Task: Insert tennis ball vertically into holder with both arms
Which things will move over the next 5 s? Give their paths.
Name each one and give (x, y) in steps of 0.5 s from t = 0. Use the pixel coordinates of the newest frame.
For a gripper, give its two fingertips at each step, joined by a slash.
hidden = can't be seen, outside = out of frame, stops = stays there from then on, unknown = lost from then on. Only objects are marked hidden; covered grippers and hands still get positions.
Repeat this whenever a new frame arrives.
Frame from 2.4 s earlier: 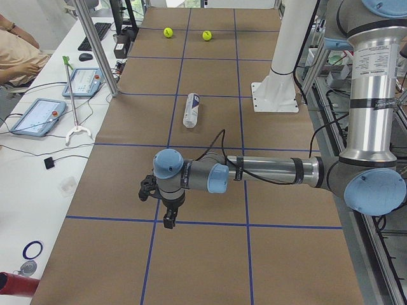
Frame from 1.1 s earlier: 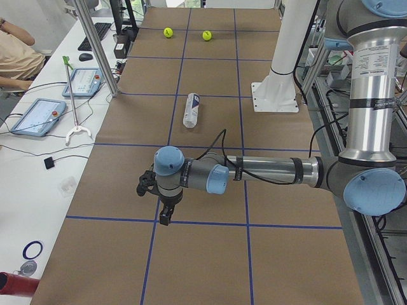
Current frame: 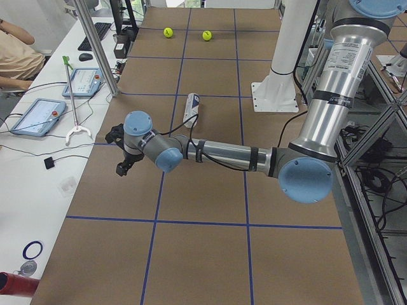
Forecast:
robot's left gripper: (125, 175)/(141, 160) (130, 138)/(145, 127) (146, 94)/(162, 88) (156, 82)/(172, 79) (168, 84)/(184, 84) (175, 89)/(190, 90) (180, 92)/(195, 94) (185, 95)/(199, 97) (189, 96)/(203, 99) (190, 98)/(204, 101) (190, 100)/(203, 102)

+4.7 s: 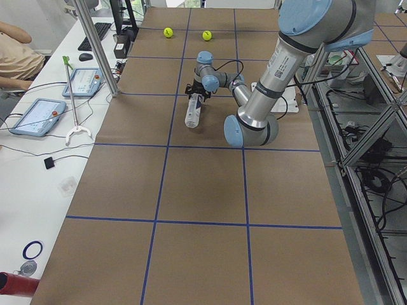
clear tennis ball can: (193, 111) (194, 111) (194, 109) (194, 102) (194, 95) (196, 84) (201, 68) (201, 55) (198, 55) (197, 61) (195, 67)
robot's left gripper: (190, 99)/(203, 102) (190, 100)/(203, 103) (190, 101)/(202, 103) (190, 101)/(201, 103) (190, 91)/(201, 94) (192, 68)/(204, 70) (195, 47)/(208, 47) (196, 34)/(208, 34) (192, 37)/(204, 36) (189, 46)/(201, 44) (186, 58)/(197, 55)

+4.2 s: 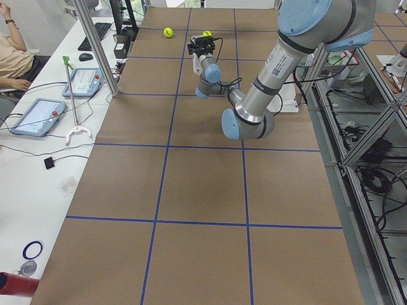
clear tennis ball can: (198, 56) (196, 63) (194, 70) (193, 76) stops
robot's left gripper: (192, 40)/(204, 38) (188, 50)/(200, 47) (186, 60)/(197, 57) stops
robot's right gripper: (203, 5)/(202, 0) (203, 5)/(202, 0) (203, 5)/(202, 0) (203, 5)/(202, 0) (202, 4)/outside (199, 8)/(201, 4) (203, 19)/(206, 14) (204, 29)/(206, 24) (205, 33)/(206, 28) (207, 37)/(208, 32) (207, 38)/(207, 34)

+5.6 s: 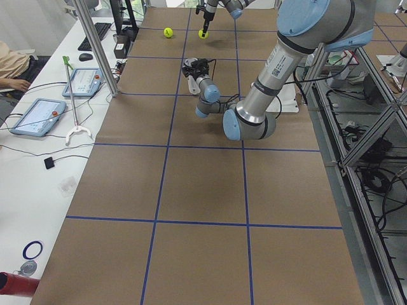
yellow tennis ball: (203, 34) (198, 30) (194, 25) (190, 22) (187, 18) (185, 18) (186, 22) (187, 31) (189, 43) (192, 51) (193, 53)
robot's right gripper: (203, 36)/(204, 32) (198, 35)/(199, 31) (194, 29)/(196, 26) (190, 22)/(192, 19) (185, 19)/(188, 16) (183, 19)/(187, 16) (184, 22)/(189, 20) (183, 34)/(188, 31) (184, 47)/(189, 44) (189, 54)/(194, 49) (191, 55)/(196, 51)

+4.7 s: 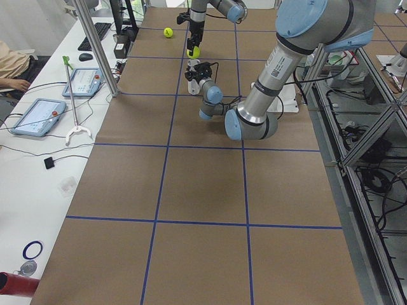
yellow tennis ball: (193, 52) (193, 53) (193, 54) (192, 67) (190, 81) (189, 88) stops
robot's right gripper: (190, 55)/(195, 50) (191, 56)/(196, 51) (191, 57)/(196, 52) (191, 58)/(196, 53) (190, 58)/(196, 51) (190, 57)/(196, 50) (185, 53)/(190, 45) (179, 41)/(183, 34) (175, 27)/(178, 20) (169, 19)/(170, 12) (164, 19)/(164, 13)

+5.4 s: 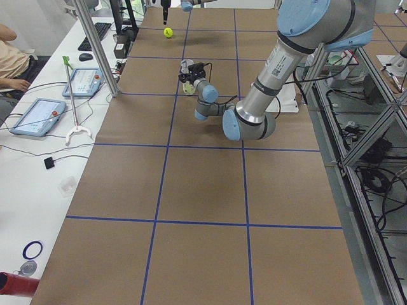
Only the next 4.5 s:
yellow tennis ball: (168, 32) (168, 32) (168, 32) (167, 32) (167, 32) (168, 33) (168, 33) (174, 37) (183, 41) (186, 46)
robot's right gripper: (165, 24)/(165, 17) (167, 30)/(167, 24) (169, 35)/(169, 28) (169, 37)/(169, 29) (166, 36)/(166, 30) (162, 33)/(163, 28) (164, 36)/(166, 33) (174, 39)/(178, 36) (180, 45)/(185, 42) (183, 49)/(188, 46)

